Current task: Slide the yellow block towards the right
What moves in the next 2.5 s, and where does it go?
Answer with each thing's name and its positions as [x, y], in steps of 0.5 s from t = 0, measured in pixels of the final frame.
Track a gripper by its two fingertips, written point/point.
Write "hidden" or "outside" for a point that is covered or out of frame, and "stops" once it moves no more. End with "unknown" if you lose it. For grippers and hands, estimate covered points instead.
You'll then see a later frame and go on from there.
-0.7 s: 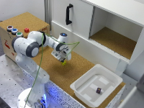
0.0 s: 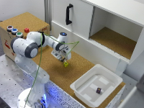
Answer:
gripper: [66, 59]/[61, 55] [66, 59]/[61, 55] [66, 59]/[61, 55] [65, 60]/[60, 56] [66, 60]/[61, 56] [66, 61]/[64, 59]

